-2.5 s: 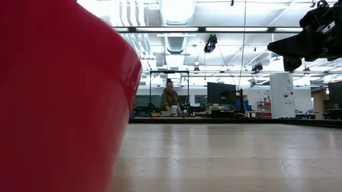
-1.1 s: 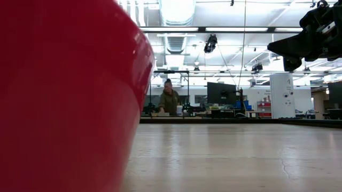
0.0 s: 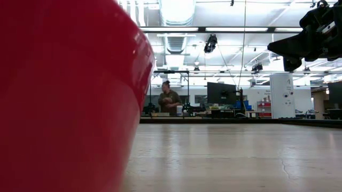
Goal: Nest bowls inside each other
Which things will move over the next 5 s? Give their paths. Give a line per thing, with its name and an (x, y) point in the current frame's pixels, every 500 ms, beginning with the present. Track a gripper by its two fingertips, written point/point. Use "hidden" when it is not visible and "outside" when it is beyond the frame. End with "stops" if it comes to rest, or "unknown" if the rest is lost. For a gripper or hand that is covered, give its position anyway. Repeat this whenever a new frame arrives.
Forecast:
red bowl: (45, 99) (39, 91) (22, 71) (9, 51) (13, 23) (27, 7) (43, 3) (51, 2) hidden hidden hidden

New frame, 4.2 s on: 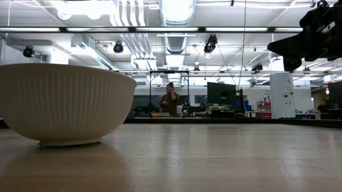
red bowl: hidden hidden hidden hidden hidden hidden hidden (58, 5) (56, 21) (57, 37) (55, 53)
left gripper: outside outside outside outside outside outside outside (27, 44)/(37, 23) (28, 54)/(36, 40) (30, 65)/(36, 55) (29, 76)/(36, 67)

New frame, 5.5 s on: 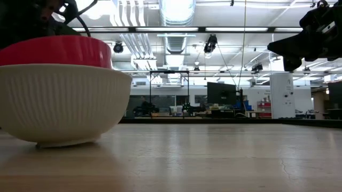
left gripper: (29, 85)/(36, 77) (33, 76)/(46, 72) (36, 67)/(56, 67) (47, 54)/(74, 53) (80, 33)/(113, 17) (98, 26)/(129, 3) outside outside outside (69, 15)/(2, 8) (66, 27)/(5, 18)

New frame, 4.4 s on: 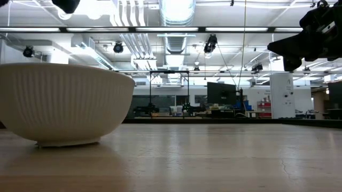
left gripper: (69, 13)/(1, 6) (67, 24)/(4, 16) (64, 36)/(8, 25) (61, 47)/(11, 34) (62, 52)/(14, 41) (64, 54)/(25, 51) (66, 56)/(36, 61) (67, 58)/(45, 69) stops

